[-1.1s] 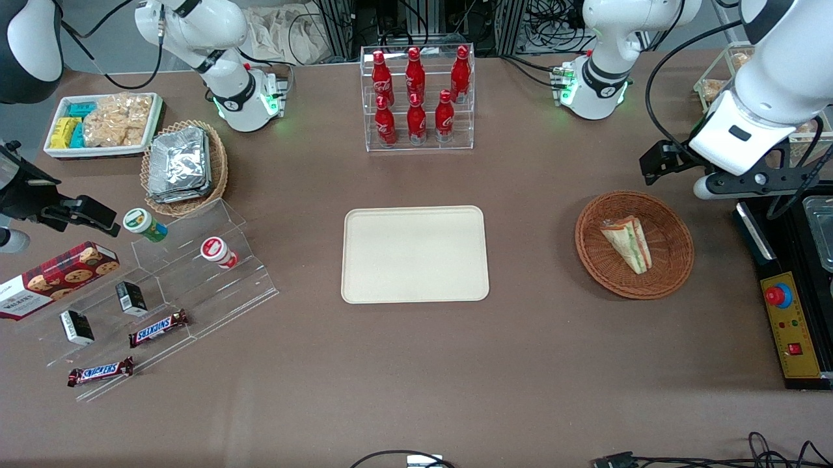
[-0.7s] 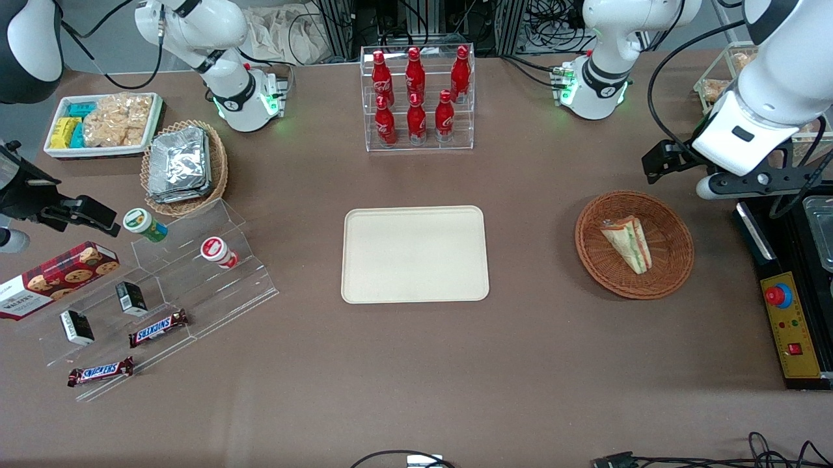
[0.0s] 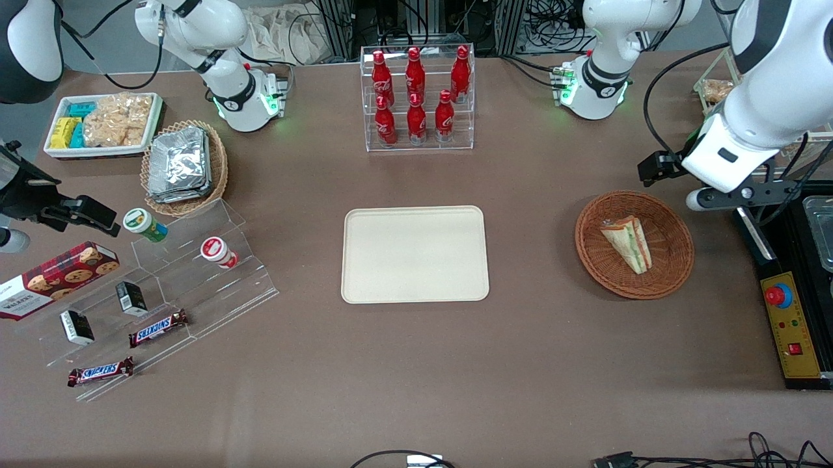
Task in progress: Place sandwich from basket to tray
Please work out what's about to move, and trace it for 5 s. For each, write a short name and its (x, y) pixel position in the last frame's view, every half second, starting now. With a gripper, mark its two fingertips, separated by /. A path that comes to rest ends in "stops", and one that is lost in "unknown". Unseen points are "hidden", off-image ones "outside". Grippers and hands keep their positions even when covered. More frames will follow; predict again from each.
wrapped triangular sandwich: (629, 243) (629, 243) (629, 243) (629, 243) (629, 243) (633, 235) (651, 214) (671, 189) (608, 186) (491, 182) (453, 219)
gripper: (648, 182)/(700, 177) (649, 200)/(694, 192) (637, 224)/(673, 213) (616, 239)/(647, 228) (613, 239)/(639, 231) (621, 236)/(631, 233) (643, 203)/(650, 201) (678, 172)/(688, 171) (601, 162)/(611, 163) (476, 146)/(485, 147) (443, 193)/(451, 194)

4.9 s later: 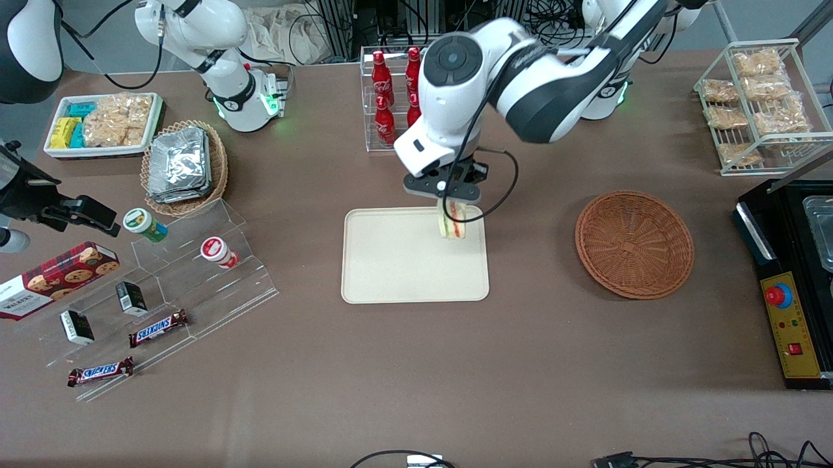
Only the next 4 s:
wrapped triangular sandwich: (452, 213) (458, 245) (461, 253) stops
gripper: (448, 185)/(456, 186) (450, 225)/(457, 226) (455, 240)/(462, 241) (462, 239)/(468, 239) (457, 238)/(476, 240) (449, 237)/(484, 239) (452, 246)/(490, 247) (487, 226)/(536, 225) (601, 204)/(655, 201)

